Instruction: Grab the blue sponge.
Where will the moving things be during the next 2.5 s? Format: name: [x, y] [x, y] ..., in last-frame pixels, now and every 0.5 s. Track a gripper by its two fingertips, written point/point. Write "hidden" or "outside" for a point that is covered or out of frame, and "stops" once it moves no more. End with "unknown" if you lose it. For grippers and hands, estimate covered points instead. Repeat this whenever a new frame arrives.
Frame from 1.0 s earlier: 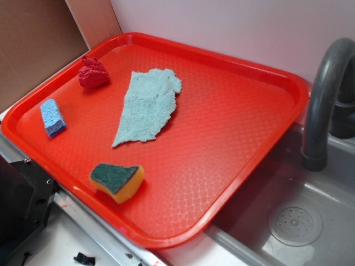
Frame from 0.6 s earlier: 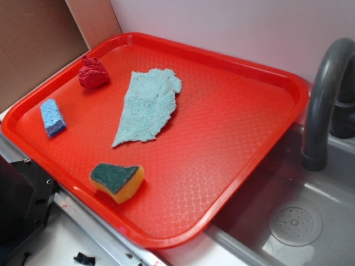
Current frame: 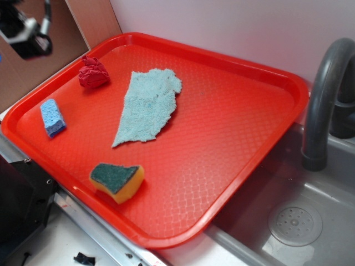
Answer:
blue sponge: [53, 118] [53, 118] [53, 118] [53, 113] [49, 88] [50, 56]
robot's right gripper: outside/[38, 47] [21, 98]/[60, 81] [44, 117]/[78, 102] [50, 117]/[73, 108] [53, 83]/[77, 80] [64, 40]/[87, 37]

